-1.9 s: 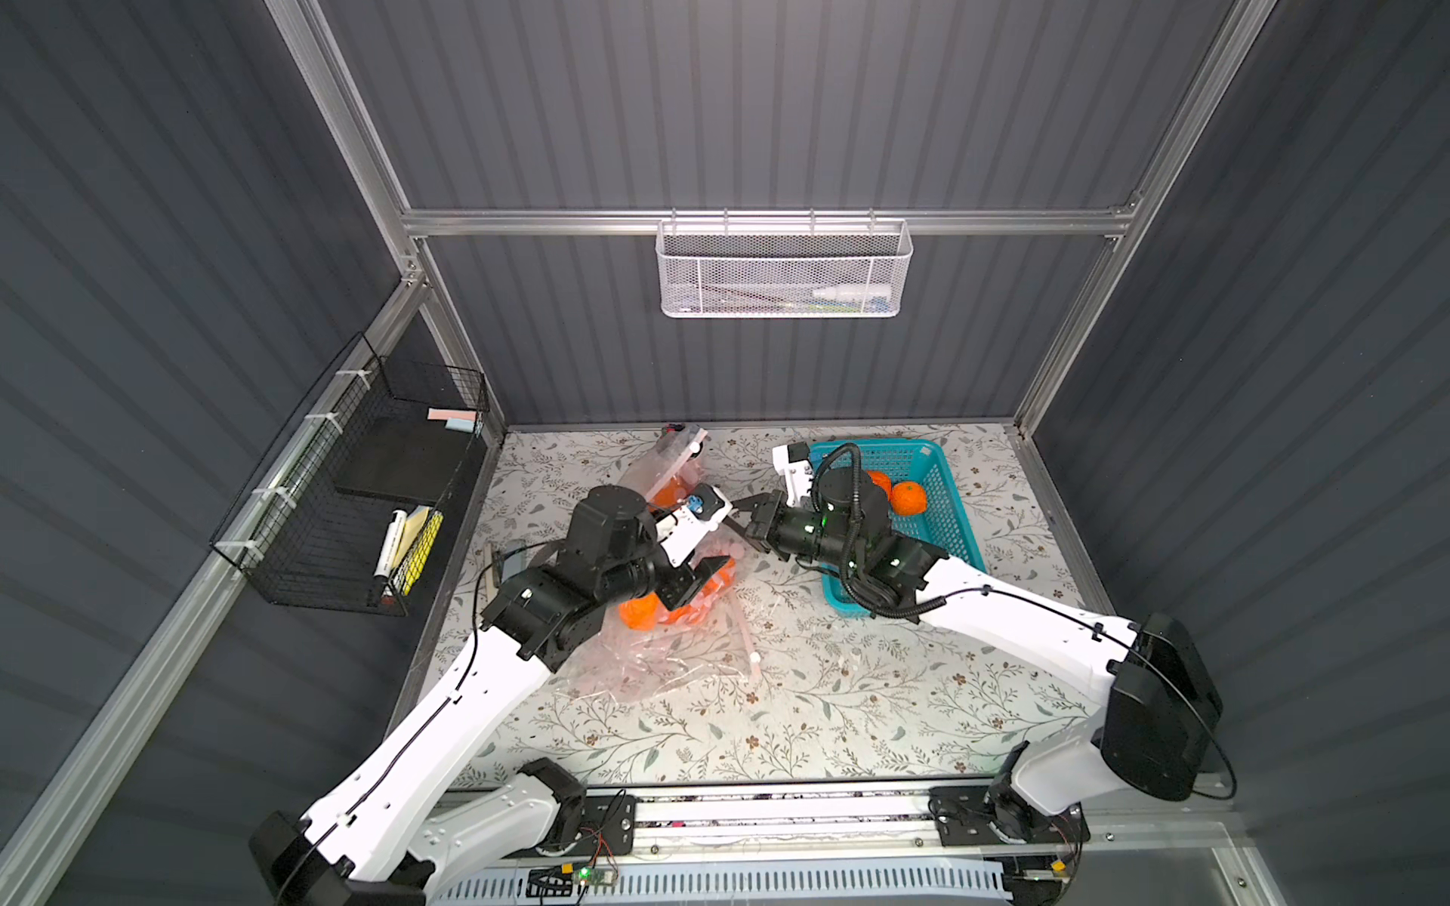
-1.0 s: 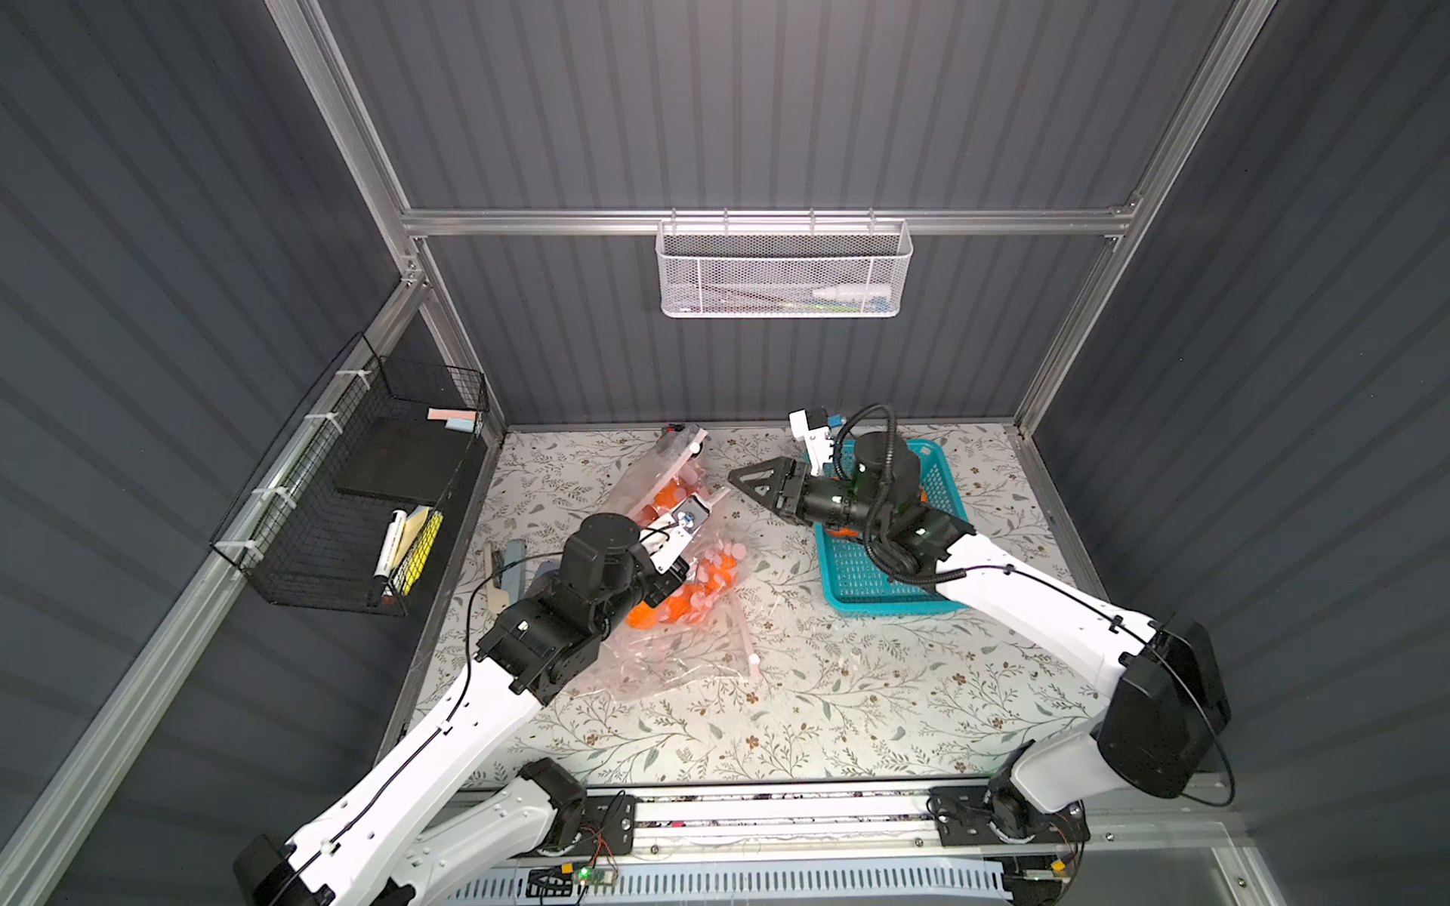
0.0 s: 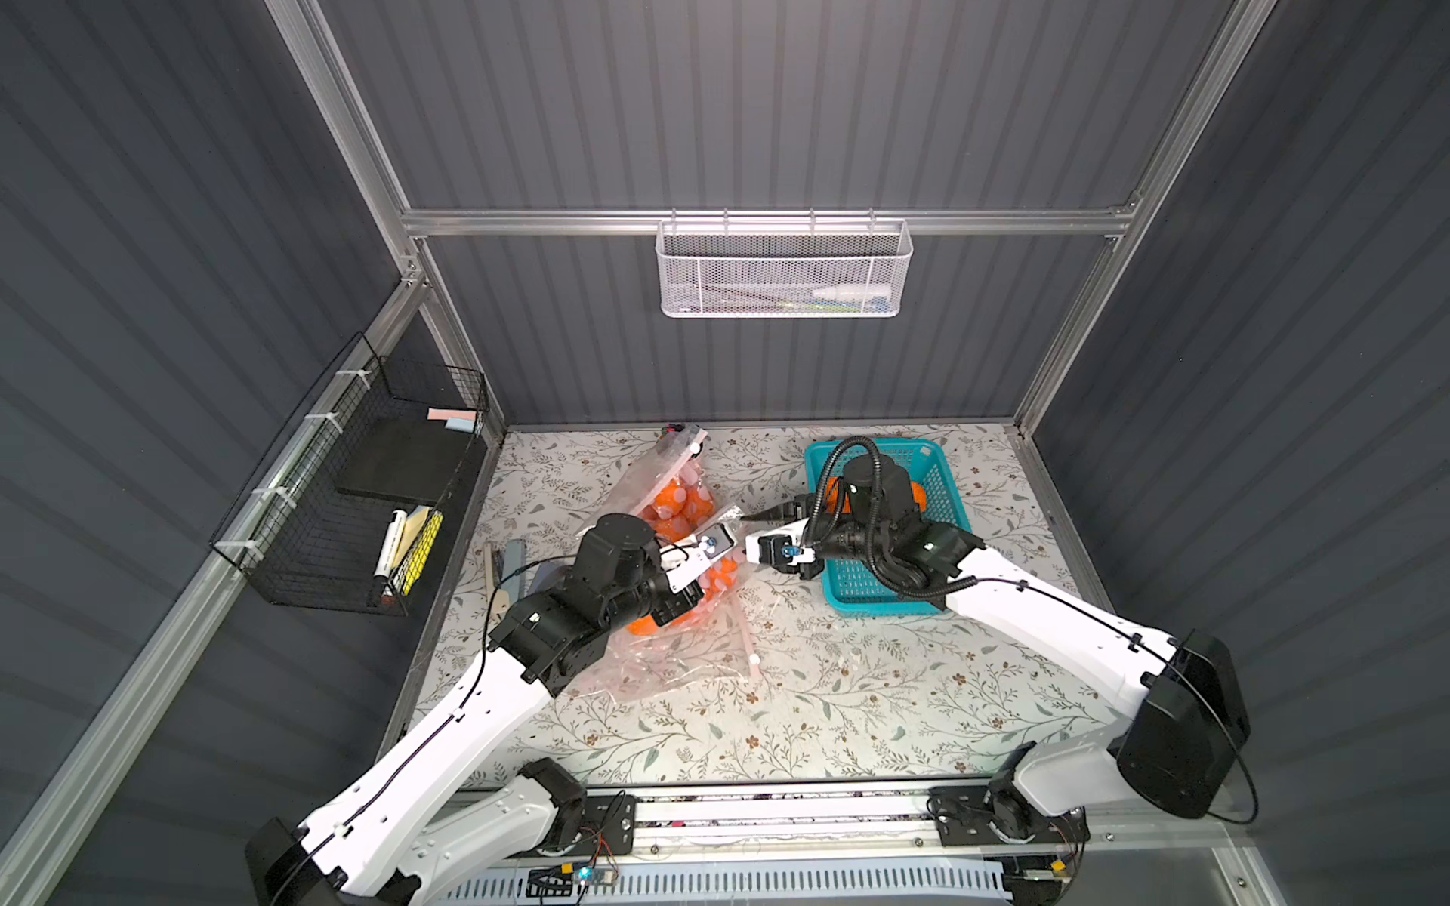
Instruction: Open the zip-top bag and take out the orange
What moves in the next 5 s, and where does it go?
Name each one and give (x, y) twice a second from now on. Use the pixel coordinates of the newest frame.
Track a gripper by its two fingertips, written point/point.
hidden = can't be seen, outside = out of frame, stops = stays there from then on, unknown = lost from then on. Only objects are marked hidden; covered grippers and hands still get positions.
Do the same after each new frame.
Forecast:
robot's left gripper: (702, 555)/(703, 557) (695, 549)/(702, 560) (713, 527)/(728, 558) (729, 536)/(737, 556) (738, 546)/(743, 562) (740, 554)/(742, 560) (740, 551)/(742, 557) (732, 551)/(735, 557) (732, 547)/(736, 558) (738, 523)/(753, 555) (752, 511)/(761, 533)
robot's right gripper: (745, 549)/(744, 520) (740, 536)/(740, 535) (741, 545)/(741, 545) (742, 551)/(742, 550) (744, 553)/(744, 553) (744, 555)/(744, 554) (750, 552)/(750, 552) (750, 551)/(750, 550) (756, 545)/(756, 545) (769, 529)/(769, 529) (768, 532)/(768, 532)

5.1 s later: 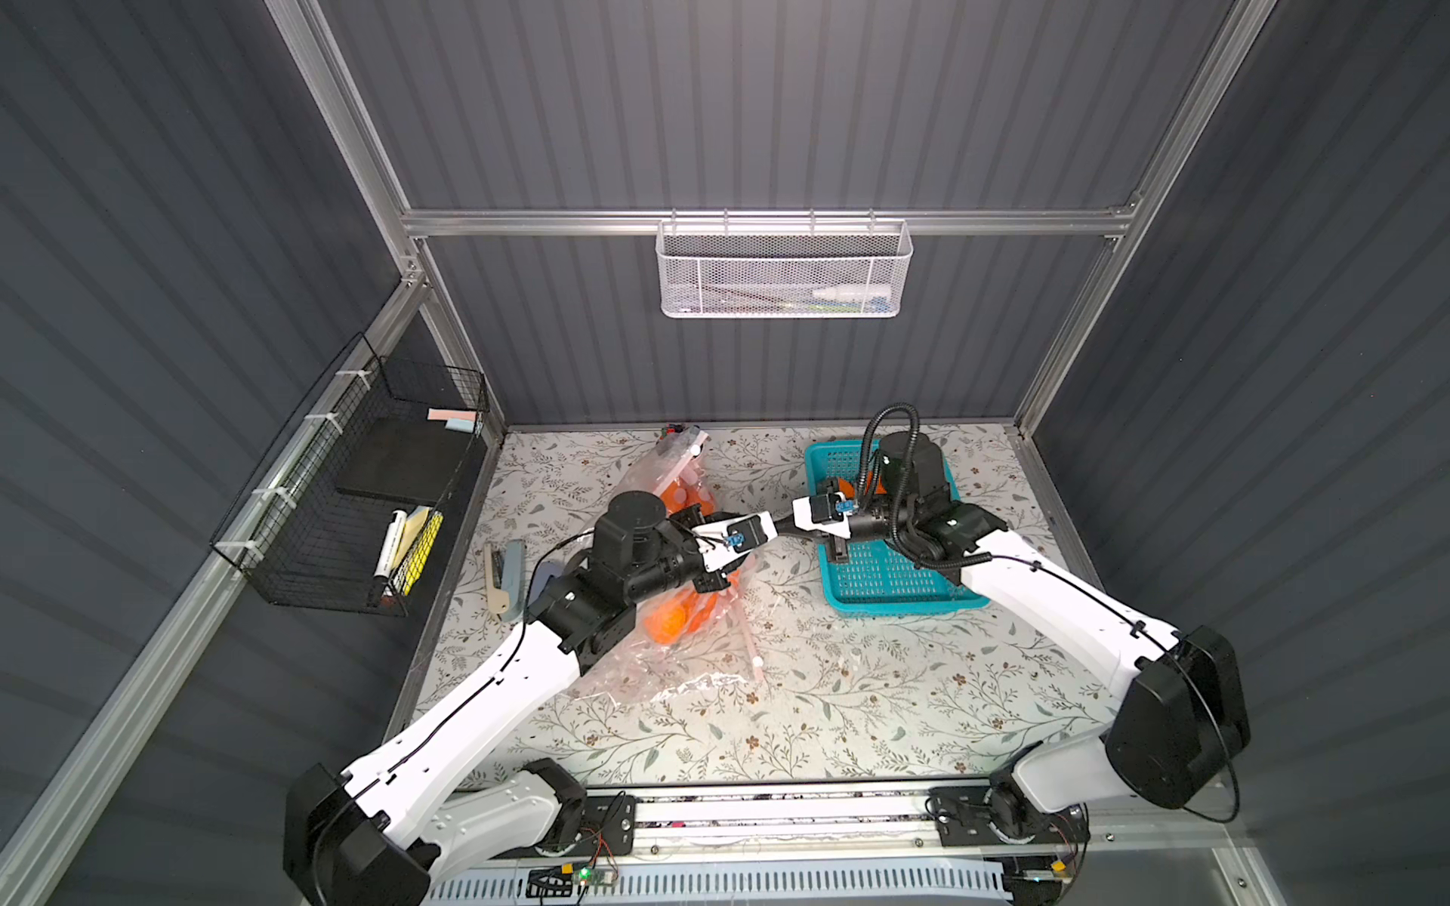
clear zip-top bag: (696, 582) (696, 580) (700, 585) (704, 590) (709, 592) (714, 588) (720, 588) (719, 599) stops
orange: (668, 621) (664, 618) (669, 623) (674, 629) (680, 628) (687, 619) (699, 622) (697, 634) stops
orange: (691, 616) (689, 614) (694, 625) (699, 638) (702, 646) (700, 647) (711, 649) stops
orange: (709, 598) (707, 598) (712, 609) (717, 621) (722, 629) (724, 631) stops
orange: (718, 582) (716, 582) (722, 593) (728, 605) (732, 614) (732, 619) stops
robot's left gripper: (756, 515)/(763, 533) (761, 529)/(764, 536) (748, 534)/(751, 541) (712, 546)/(715, 552) (689, 552)/(693, 558) (680, 553)/(685, 560) (671, 556)/(679, 568) (706, 488)/(739, 537) (726, 505)/(747, 538) (720, 520)/(739, 549) (716, 527)/(733, 551)
robot's right gripper: (767, 533)/(767, 532) (767, 535)/(767, 534) (767, 535)/(767, 534) (778, 521)/(778, 521) (785, 513)/(785, 512) (791, 506)/(791, 505) (805, 493)/(805, 493) (788, 519)/(788, 519) stops

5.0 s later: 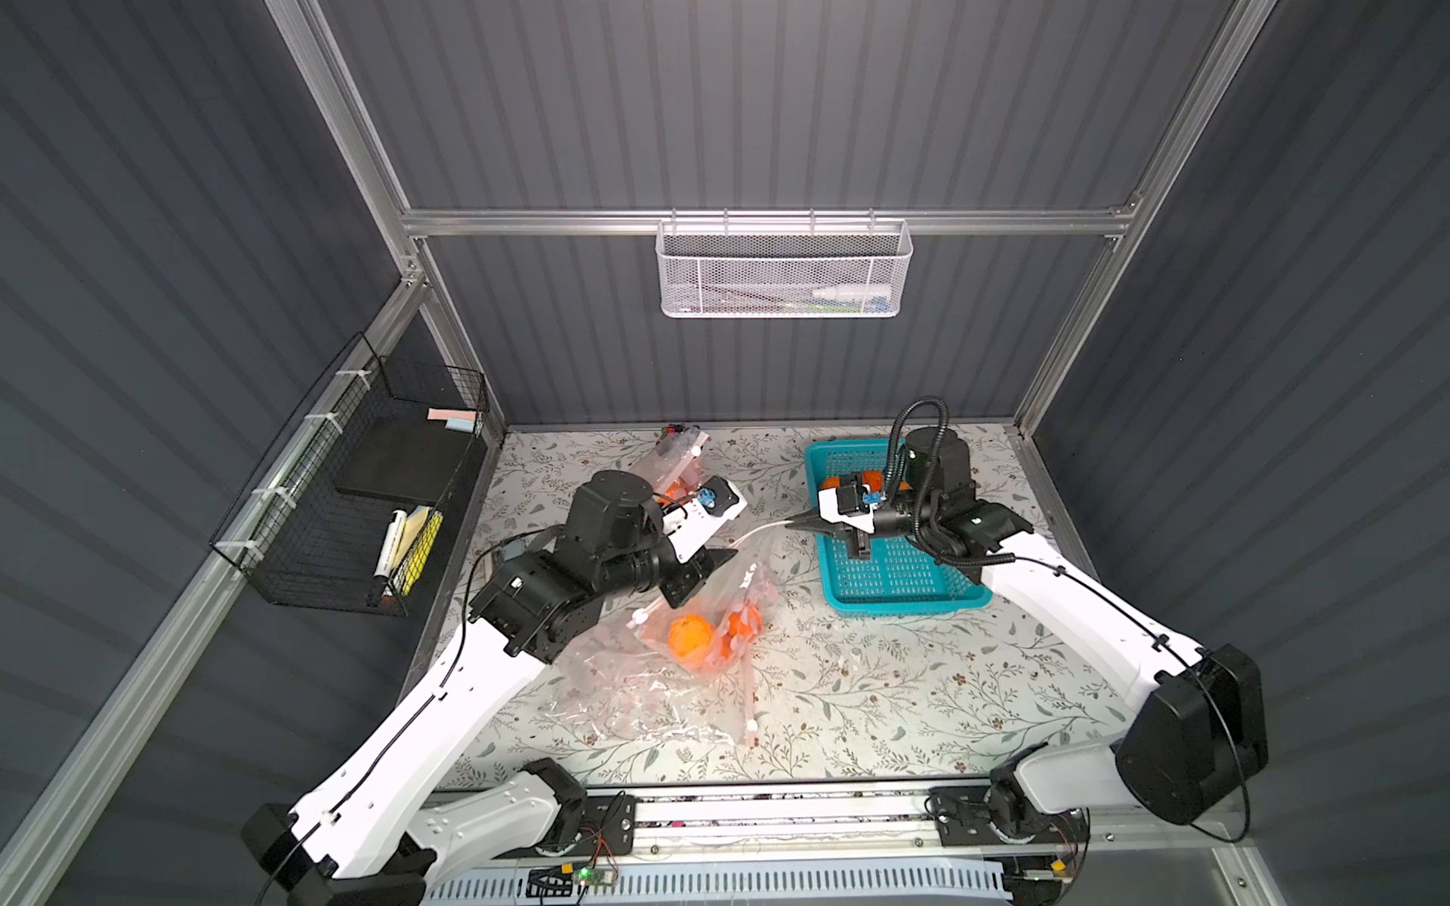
clear zip-top bag: (714, 607) (714, 607) (714, 607) (714, 607) (714, 607) (712, 603) (709, 598) (705, 570) (712, 575) stops
orange: (691, 636) (691, 636) (691, 639) (691, 639) (691, 637) (689, 633) (686, 627) (685, 605) (697, 601) stops
orange: (716, 650) (716, 650) (716, 650) (716, 650) (716, 650) (714, 650) (711, 650) (702, 627) (695, 605) (691, 591) (691, 590)
orange: (734, 634) (734, 634) (734, 634) (734, 634) (734, 634) (734, 633) (734, 632) (716, 610) (706, 590) (700, 578) (700, 576)
orange: (743, 618) (743, 618) (743, 618) (743, 618) (743, 618) (743, 618) (743, 618) (733, 596) (724, 579) (718, 569) (718, 567)
robot's left gripper: (716, 528)/(733, 552) (722, 502)/(742, 532) (722, 515)/(739, 539) (724, 512)/(741, 538) (720, 522)/(736, 544) (716, 526)/(731, 546) (717, 536)/(720, 540) (676, 451)/(677, 451) (754, 583)/(755, 584) (776, 561)/(777, 562) (776, 554)/(777, 554)
robot's right gripper: (788, 527)/(788, 526) (789, 528)/(789, 528) (789, 528)/(789, 528) (789, 529)/(789, 528) (790, 530)/(790, 530) (790, 530)/(790, 530) (790, 537)/(789, 522) (799, 505)/(808, 459) (798, 507)/(799, 504) (778, 564)/(779, 564) (787, 578)/(787, 578)

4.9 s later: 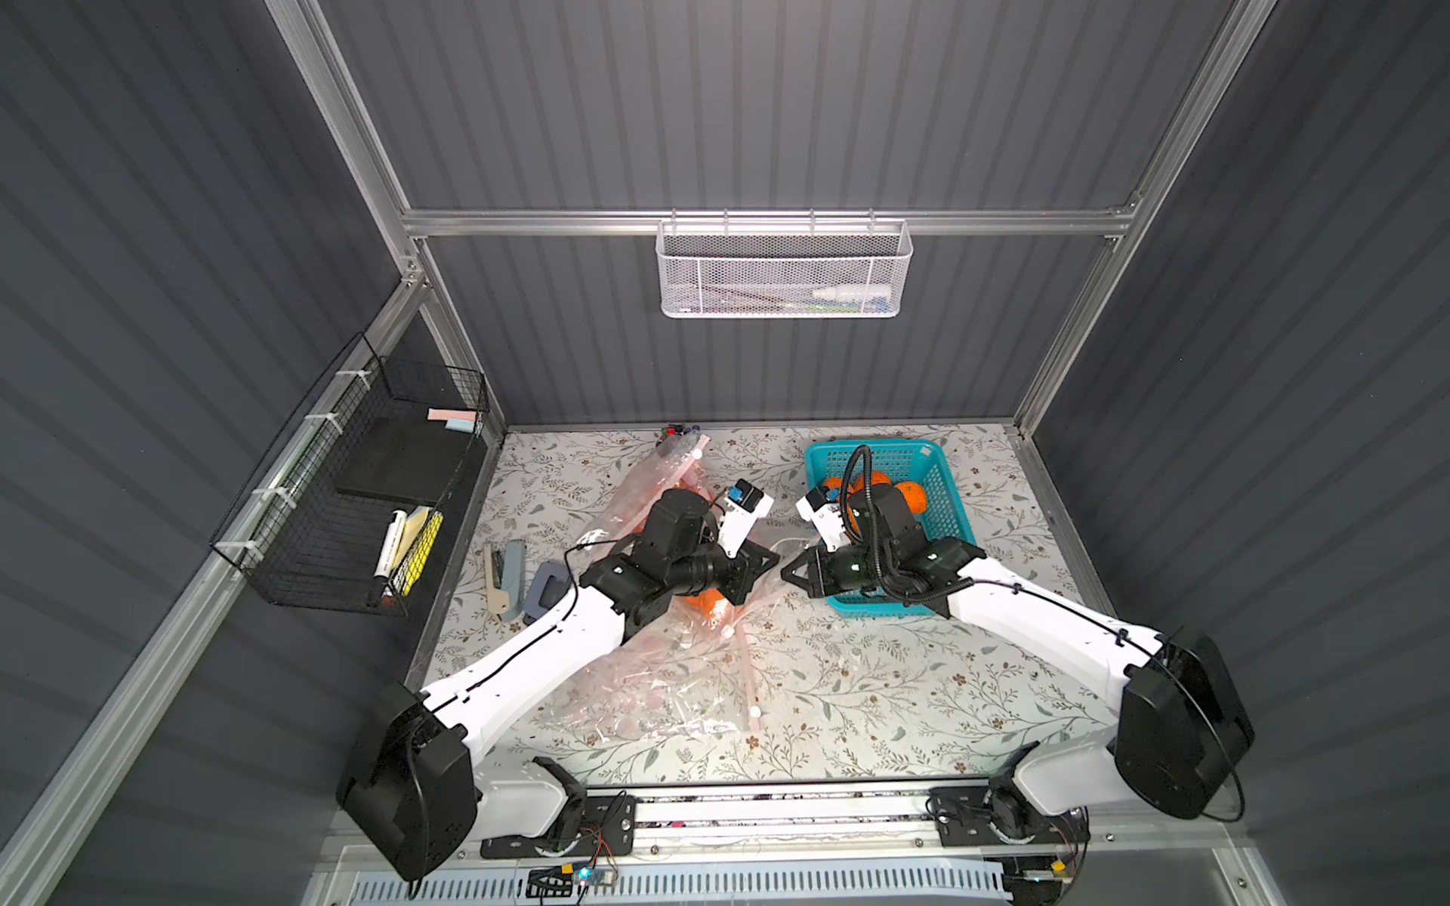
clear zip-top bag: (718, 580) (725, 571) (718, 573) (722, 588) (725, 602) (725, 602) (725, 601) (720, 590) (711, 604) (699, 634) (691, 632)
orange: (705, 598) (705, 589) (702, 589) (716, 597) (729, 605) (729, 605) (729, 605) (723, 606) (715, 622) (715, 646) (707, 646)
orange: (691, 591) (691, 584) (691, 582) (694, 584) (698, 587) (699, 586) (702, 585) (696, 579) (686, 598) (681, 628) (673, 625)
orange: (700, 578) (698, 571) (696, 569) (688, 573) (680, 578) (680, 574) (680, 569) (678, 559) (669, 583) (656, 620) (648, 623)
orange: (718, 569) (716, 559) (714, 559) (711, 557) (709, 555) (710, 552) (711, 549) (710, 536) (696, 553) (680, 582) (668, 578)
robot's left gripper: (777, 558)/(778, 559) (769, 538)/(770, 539) (771, 538)/(772, 539) (723, 521)/(765, 541) (691, 534)/(730, 543) (677, 533)/(718, 541) (699, 537)/(701, 538) (694, 507)/(695, 507) (691, 518)/(692, 518) (666, 592)/(667, 592) (658, 596)/(658, 596)
robot's right gripper: (781, 572)/(782, 572) (793, 581)/(797, 580) (764, 558)/(768, 557) (750, 583)/(756, 581) (757, 613)/(764, 608) (754, 613)/(761, 607) (753, 615)/(760, 609) (749, 617)/(754, 612) (738, 635)/(749, 619) (723, 661)/(738, 637) (698, 650)/(716, 621)

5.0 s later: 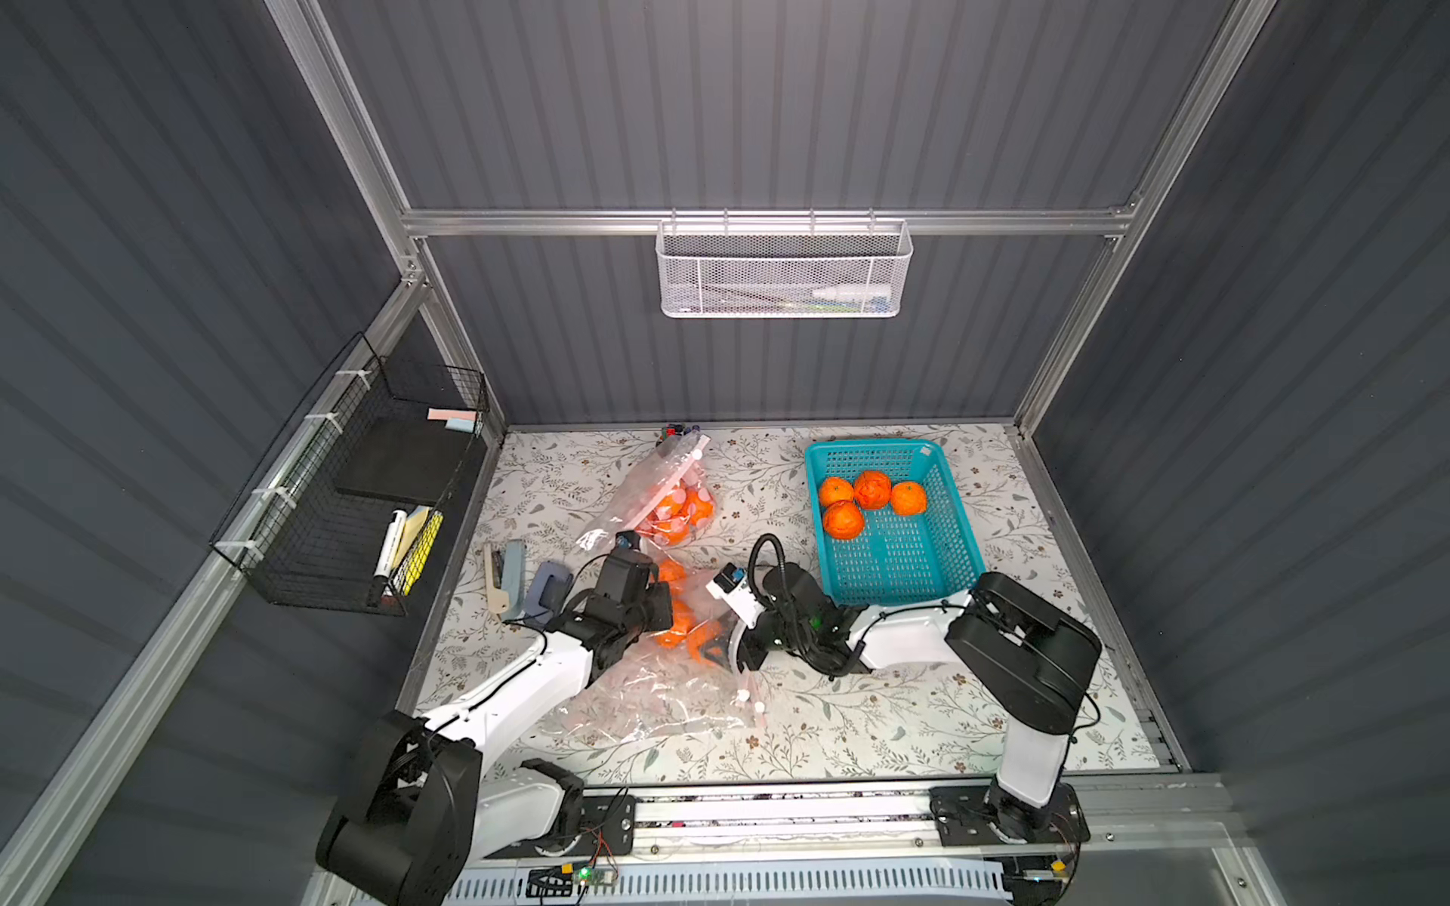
clear zip-top bag: (691, 632) (691, 634) (698, 623) (701, 623) (702, 623) (703, 623) (707, 623) (707, 623) (705, 623) (705, 598) (700, 607)
orange: (707, 646) (711, 652) (786, 593) (859, 547) (885, 523) stops
orange: (673, 625) (673, 625) (680, 621) (680, 619) (680, 618) (680, 618) (682, 618) (682, 619) (684, 620) (718, 596) (686, 621)
orange: (648, 623) (648, 623) (648, 623) (648, 623) (648, 623) (648, 623) (648, 623) (649, 621) (652, 611) (689, 584) (723, 614)
orange: (668, 578) (668, 578) (664, 582) (664, 582) (664, 582) (664, 583) (666, 584) (668, 585) (676, 586) (711, 546) (709, 575)
robot's left gripper: (657, 596)/(658, 596) (652, 587)/(652, 587) (647, 588)/(648, 587) (647, 587)/(648, 587) (647, 586)/(648, 586) (649, 587)/(650, 587) (650, 582)/(651, 582) (650, 582)/(651, 582) (659, 577)/(660, 577) (700, 517)/(700, 518) (689, 554)/(690, 554)
robot's right gripper: (698, 650)/(716, 621) (707, 653)/(720, 630) (780, 597)/(796, 577) (879, 513)/(904, 516) (874, 512)/(896, 519) (878, 493)/(911, 502) (804, 578)/(807, 576) (778, 627)/(780, 625) (742, 629)/(749, 620) stops

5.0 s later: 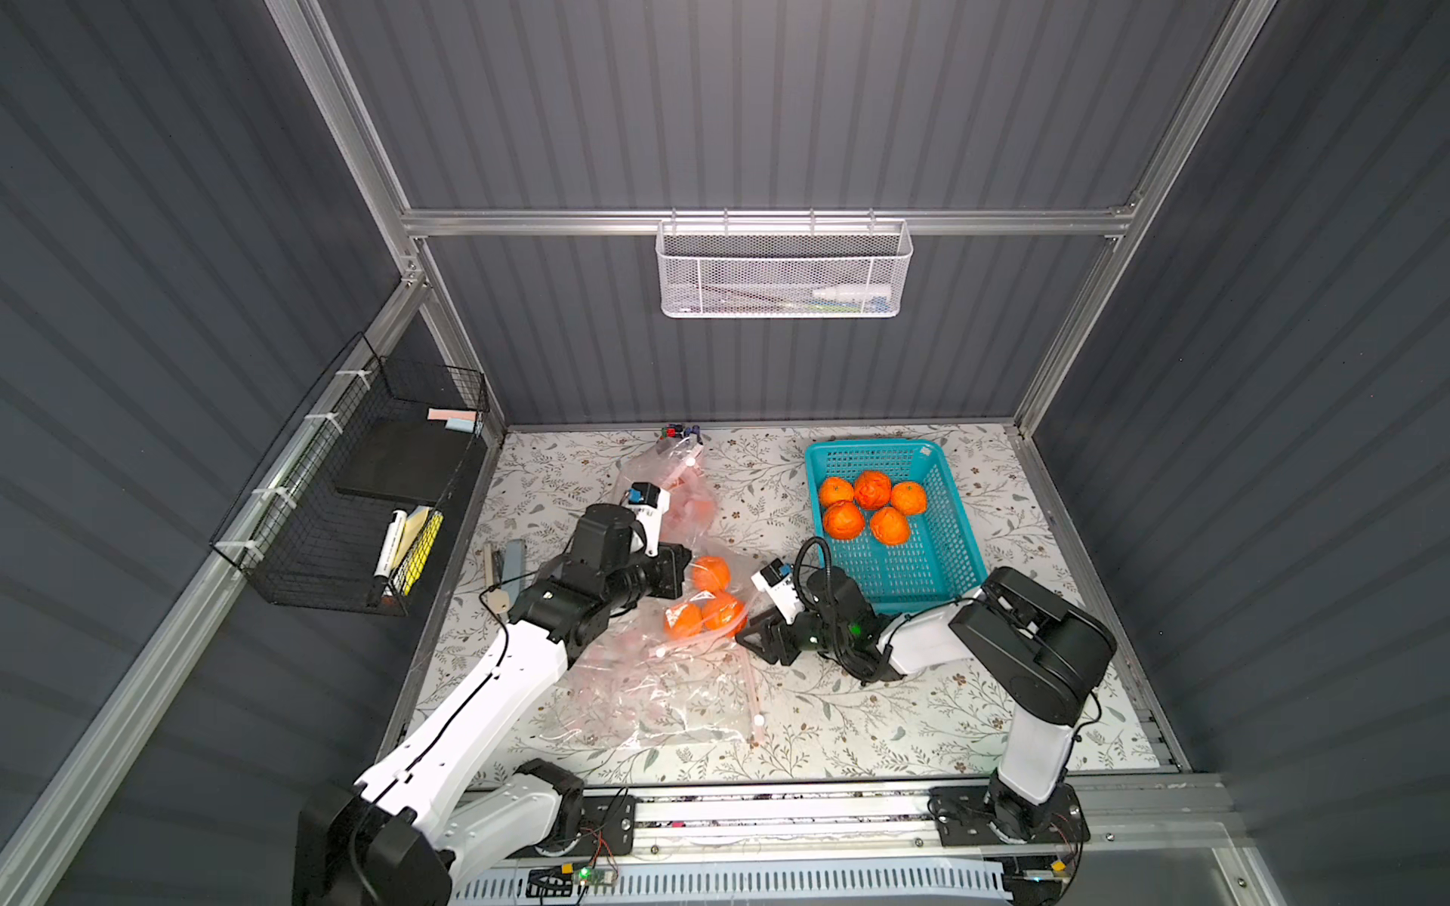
orange: (686, 621) (680, 618) (686, 621) (689, 624) (687, 635) (700, 646) (709, 662) (709, 675) stops
robot's left gripper: (689, 554)/(690, 554) (664, 595)/(665, 595) (658, 601)/(659, 601) stops
robot's right gripper: (735, 637)/(748, 622) (718, 633)/(736, 611) (708, 618)/(730, 587) (699, 604)/(725, 569) (694, 596)/(715, 570) (730, 629)/(747, 601) (732, 632)/(749, 610) (737, 630)/(759, 596) (741, 648)/(752, 615) (699, 703)/(708, 661) (691, 694)/(702, 658)

